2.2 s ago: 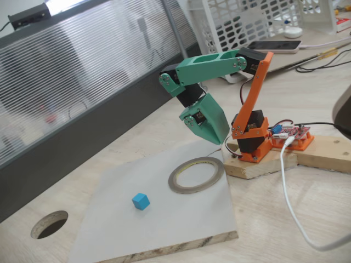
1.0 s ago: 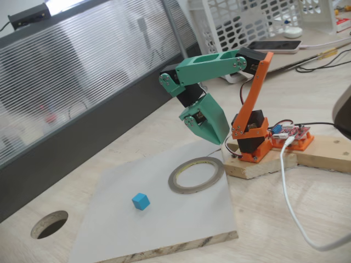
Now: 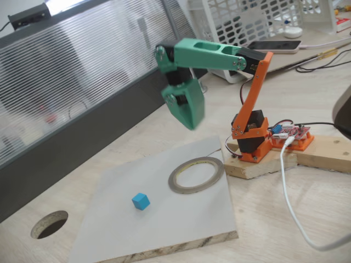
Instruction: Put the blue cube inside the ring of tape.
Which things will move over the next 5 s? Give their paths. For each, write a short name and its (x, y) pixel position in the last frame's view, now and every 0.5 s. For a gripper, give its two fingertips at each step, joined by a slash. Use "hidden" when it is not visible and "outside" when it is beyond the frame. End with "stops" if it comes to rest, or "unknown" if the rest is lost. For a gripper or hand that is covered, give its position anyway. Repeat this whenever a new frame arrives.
green robot gripper: (192, 130)/(195, 129) (183, 130)/(185, 129) (185, 143)/(188, 142) (175, 163)/(178, 162) (165, 172)/(167, 172) (154, 175)/(157, 174) (147, 182)/(150, 182) (142, 191)/(145, 190) (137, 199)/(139, 199) (125, 201)/(139, 199) (114, 203)/(139, 199)

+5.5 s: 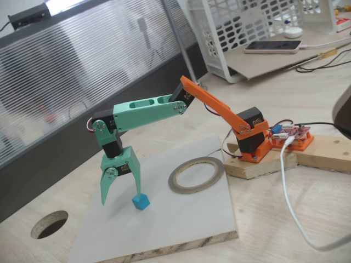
green robot gripper: (103, 204)/(139, 199) (106, 204)/(142, 197) (110, 204)/(145, 195) (113, 205)/(148, 195) (117, 210)/(152, 199) (121, 215)/(156, 203) (123, 217)/(157, 204) (121, 213)/(154, 201) (131, 211)/(153, 201) (141, 209)/(153, 202) (139, 209)/(151, 204)

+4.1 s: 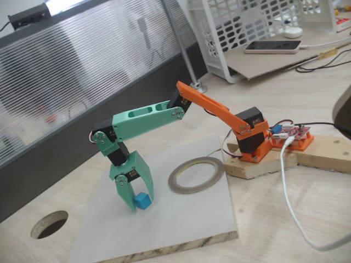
blue cube: (143, 201) (145, 200) (142, 202) (140, 191) (140, 170) (145, 161) (154, 158) (168, 151) (180, 152) (189, 162) (191, 166)
green robot gripper: (134, 210)/(153, 201) (143, 208)/(154, 202) (138, 210)/(150, 205) (136, 198)/(148, 194) (135, 176)/(146, 174) (140, 167)/(150, 166) (150, 163)/(160, 163) (163, 157)/(174, 156) (176, 158)/(186, 157) (184, 168)/(196, 167) (185, 172)/(198, 171)

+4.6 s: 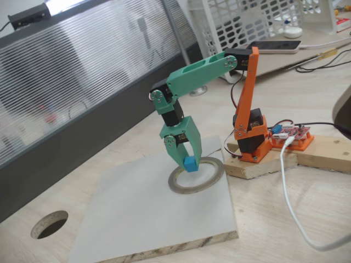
blue cube: (191, 164) (191, 166) (191, 169) (191, 170) (191, 170) (191, 170) (191, 170) (191, 170) (193, 171) (196, 172) (197, 173)
green robot gripper: (185, 170)/(197, 169) (185, 172)/(198, 171) (185, 174)/(198, 174) (185, 175)/(198, 175) (185, 175)/(198, 175) (185, 175)/(198, 175) (185, 175)/(198, 175) (185, 175)/(198, 175) (185, 178)/(201, 175) (185, 180)/(204, 175) (184, 182)/(206, 175)

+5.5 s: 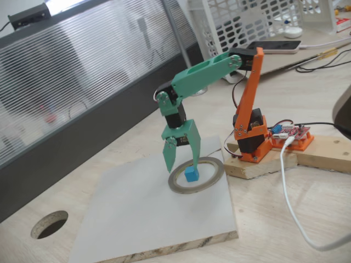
green robot gripper: (170, 173)/(195, 171) (168, 168)/(194, 167) (167, 165)/(189, 163) (163, 151)/(169, 151) (174, 151)/(178, 151) (190, 149)/(193, 148) (208, 145)/(211, 145) (218, 146)/(220, 145) (225, 147)/(228, 146) (222, 148)/(224, 147) (220, 150)/(222, 149)

